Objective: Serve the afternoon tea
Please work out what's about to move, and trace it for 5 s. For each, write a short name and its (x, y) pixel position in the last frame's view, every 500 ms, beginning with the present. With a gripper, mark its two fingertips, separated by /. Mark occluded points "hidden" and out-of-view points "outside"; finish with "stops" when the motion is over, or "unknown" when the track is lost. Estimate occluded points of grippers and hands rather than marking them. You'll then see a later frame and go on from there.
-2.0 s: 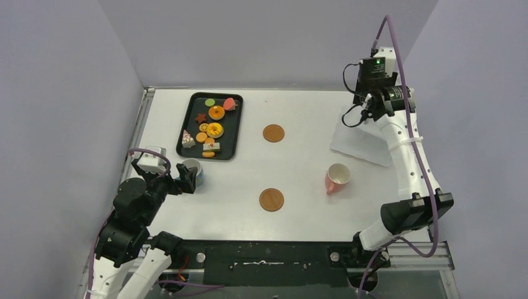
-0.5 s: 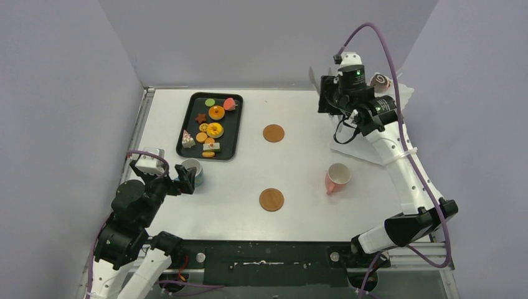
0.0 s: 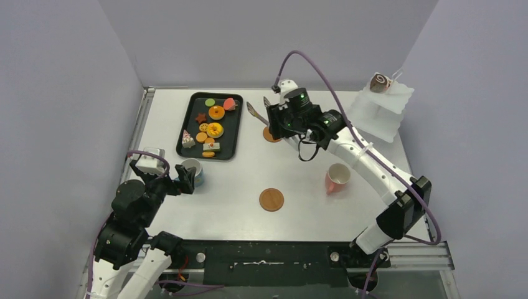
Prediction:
robot's right gripper: (270, 131)/(283, 126) (247, 154)/(257, 147) (246, 156)/(252, 149) (242, 157)/(248, 148) (240, 156)/(245, 147) stops

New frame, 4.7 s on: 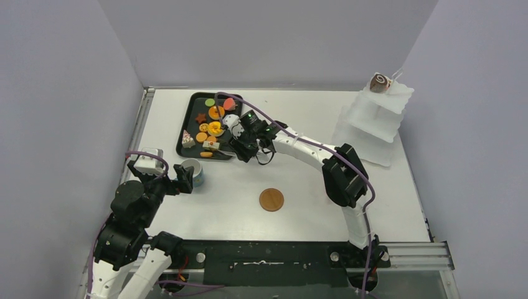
green layered cake slice: (211, 145) (210, 145) (209, 145) (209, 145) (208, 145) (208, 146) (208, 146) (208, 145) (211, 144) (220, 140) (220, 141)

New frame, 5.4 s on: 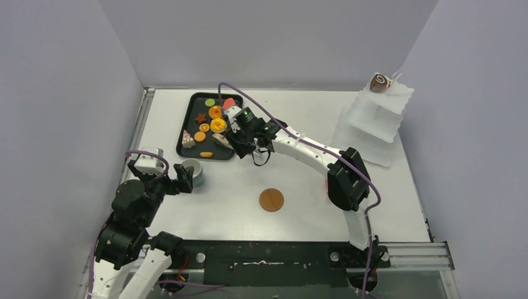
green layered cake slice: (220, 141) (224, 141) (231, 134) (252, 103) hidden hidden hidden hidden hidden hidden hidden
robot's right gripper: (238, 153)/(247, 145) (240, 149)/(243, 146) (241, 148)/(246, 144) (262, 125)/(268, 121) (317, 110)/(325, 108) (366, 112)/(376, 112) (376, 121)/(386, 122) (392, 123)/(402, 125) (395, 117)/(404, 119) (393, 110)/(402, 113) (395, 107)/(404, 110)

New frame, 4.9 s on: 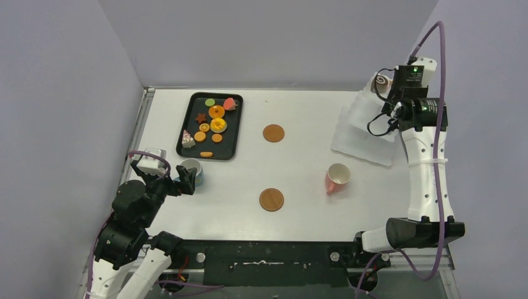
robot's right gripper: (394, 108)/(403, 111) (395, 105)/(403, 108) (392, 105)/(403, 109) (394, 106)/(407, 111) (397, 105)/(411, 111) (401, 108)/(415, 114) (403, 101)/(417, 108) (351, 102)/(365, 104) (288, 134)/(300, 130) (250, 155)/(259, 148) (232, 161)/(238, 152)

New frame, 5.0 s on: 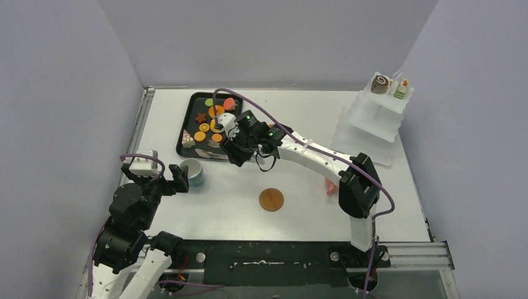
orange macaron: (206, 154) (206, 153) (208, 152) (210, 151) (210, 151) (210, 151) (210, 150) (212, 148) (214, 147) (225, 139) (225, 139)
round orange biscuit: (217, 138) (217, 138) (217, 138) (217, 138) (217, 138) (217, 138) (217, 137) (219, 135) (220, 134) (226, 130) (226, 130)
robot's right gripper: (231, 161)/(238, 152) (229, 161)/(235, 152) (229, 161)/(234, 154) (233, 155)/(238, 149) (234, 156)/(240, 150) (234, 161)/(241, 153) (235, 157)/(242, 151) (240, 157)/(247, 151) (239, 158)/(246, 152) (247, 150)/(254, 145) (244, 150)/(252, 143)

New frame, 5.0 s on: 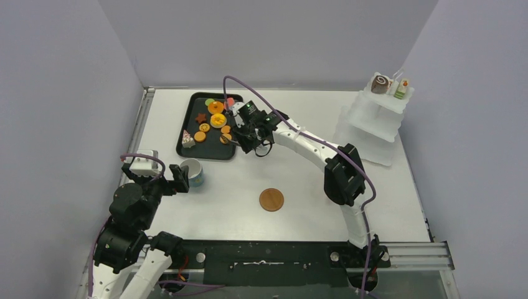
orange macaron: (225, 139) (225, 139) (224, 139) (223, 140) (222, 140) (222, 141) (227, 138) (239, 116) hidden (351, 83) hidden
robot's right gripper: (244, 150)/(252, 143) (242, 151)/(250, 144) (240, 154)/(248, 146) (238, 153)/(246, 145) (238, 156)/(245, 149) (238, 155)/(245, 149) (239, 150)/(246, 144) (253, 135)/(262, 129) (303, 119)/(315, 116) (333, 119)/(346, 119) (365, 116)/(378, 117)

